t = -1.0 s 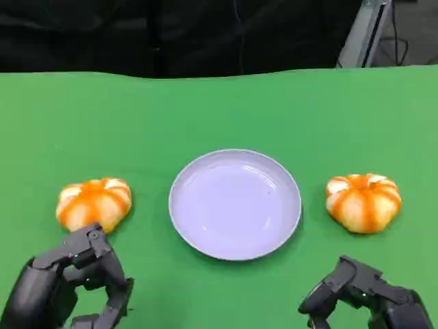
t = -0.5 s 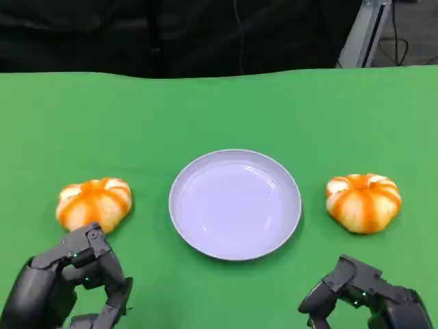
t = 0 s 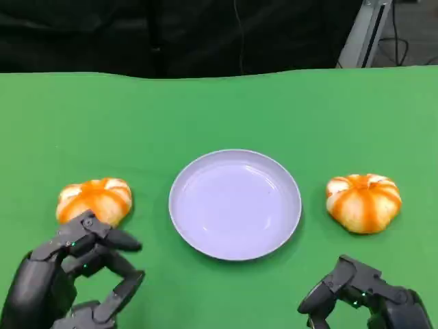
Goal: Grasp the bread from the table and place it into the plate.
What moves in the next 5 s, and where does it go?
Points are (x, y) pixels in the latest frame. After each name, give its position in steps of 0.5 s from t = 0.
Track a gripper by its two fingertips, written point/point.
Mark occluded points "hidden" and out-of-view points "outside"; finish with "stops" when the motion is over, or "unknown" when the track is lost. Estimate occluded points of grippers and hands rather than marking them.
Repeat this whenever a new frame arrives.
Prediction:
round orange-striped bread: (94, 207) (94, 207) (94, 207) (94, 207) (94, 207) (103, 202) (138, 171) (182, 154) (228, 175) (247, 204) (244, 207)
left gripper: (142, 273)/(140, 247) (140, 273)/(136, 188) (119, 250)/(124, 160) (111, 233)/(120, 156) (108, 229)/(116, 177) (114, 220)/(121, 178) (146, 195)/(158, 148) (186, 180)/(207, 130) (225, 193)/(251, 139) (229, 208)/(259, 133) (227, 208)/(247, 119)
right gripper: (311, 318)/(300, 310) (307, 317)/(297, 308) (305, 315)/(294, 308) (305, 318)/(294, 310) (305, 320)/(294, 311) (306, 322)/(293, 315) (304, 321)/(292, 313) (303, 321)/(292, 313) (303, 322)/(291, 314) (303, 323)/(291, 315) (307, 322)/(294, 314)

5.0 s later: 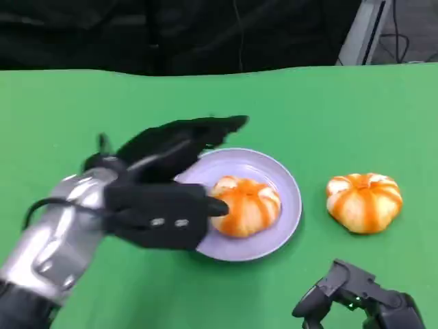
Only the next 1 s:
left gripper: (227, 208)/(247, 119) (179, 217)/(186, 150) (123, 257)/(139, 241)

